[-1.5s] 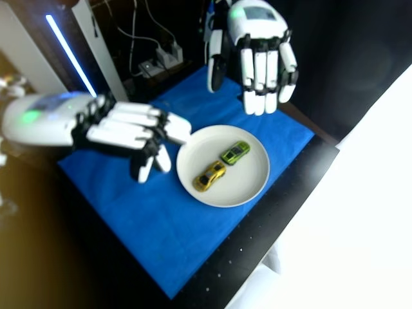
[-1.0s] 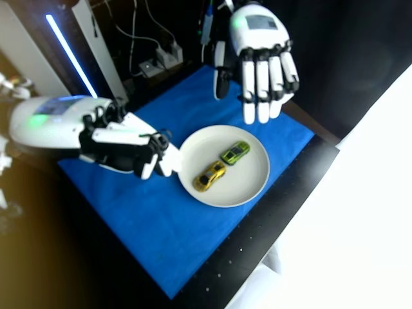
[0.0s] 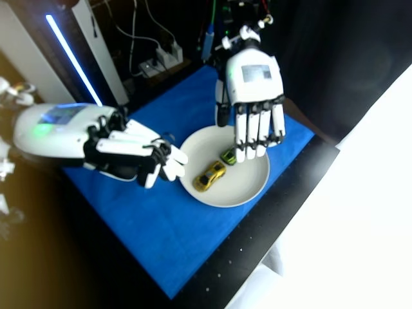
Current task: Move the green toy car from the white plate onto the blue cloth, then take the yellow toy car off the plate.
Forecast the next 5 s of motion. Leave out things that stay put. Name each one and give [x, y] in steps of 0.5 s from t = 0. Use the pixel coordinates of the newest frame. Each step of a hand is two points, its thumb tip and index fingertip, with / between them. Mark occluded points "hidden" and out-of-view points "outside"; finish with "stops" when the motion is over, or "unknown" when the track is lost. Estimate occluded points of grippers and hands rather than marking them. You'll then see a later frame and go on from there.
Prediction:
green toy car: [235, 153] [235, 153] [235, 153] [235, 153] [235, 153] [233, 152] [233, 151] [234, 146] [234, 132] [223, 112] [207, 96]
right robot hand: [221, 125]/[240, 161] [222, 128]/[241, 162] [223, 131]/[241, 164] [223, 135]/[242, 168] [224, 139]/[241, 169] [226, 142]/[239, 169] [232, 145]/[237, 163] [233, 140]/[237, 155] [233, 128]/[236, 141] [221, 108]/[224, 119] [206, 92]/[206, 103]

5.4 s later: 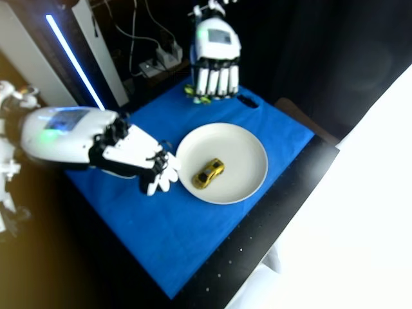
green toy car: [198, 95] [192, 101] [187, 107] stops
left robot hand: [137, 174]/[178, 165] [137, 175]/[177, 167] [141, 176]/[179, 170] [156, 178]/[191, 174] [171, 180]/[204, 178] [189, 174]/[221, 175] [193, 172]/[225, 174] [195, 172]/[224, 174] [196, 172]/[226, 174] [197, 171]/[228, 173] [198, 171]/[230, 173]
right robot hand: [196, 89]/[197, 102] [182, 85]/[197, 109] [173, 82]/[198, 113] [183, 80]/[208, 106] [193, 79]/[217, 100] [196, 81]/[219, 97] [195, 82]/[217, 97] [195, 82]/[217, 97] [199, 83]/[217, 93] [203, 84]/[215, 89] [207, 84]/[214, 86]

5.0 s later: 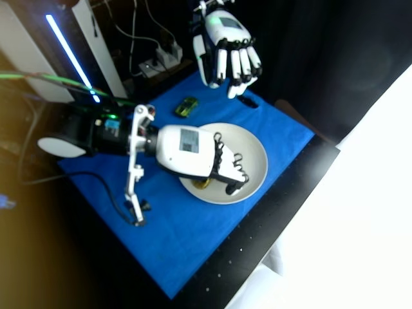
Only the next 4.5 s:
yellow toy car: [209, 173] [208, 176] [210, 180] [204, 182] [196, 180] [183, 166] [154, 149] [129, 142] [116, 144] [127, 129]
left robot hand: [198, 171]/[230, 173] [200, 173]/[227, 176] [202, 174]/[220, 177] [195, 176]/[212, 177] [187, 174]/[207, 173] [171, 162]/[198, 156] [138, 149]/[165, 135] [115, 143]/[139, 130] [104, 146]/[126, 138] [110, 137]/[145, 133]

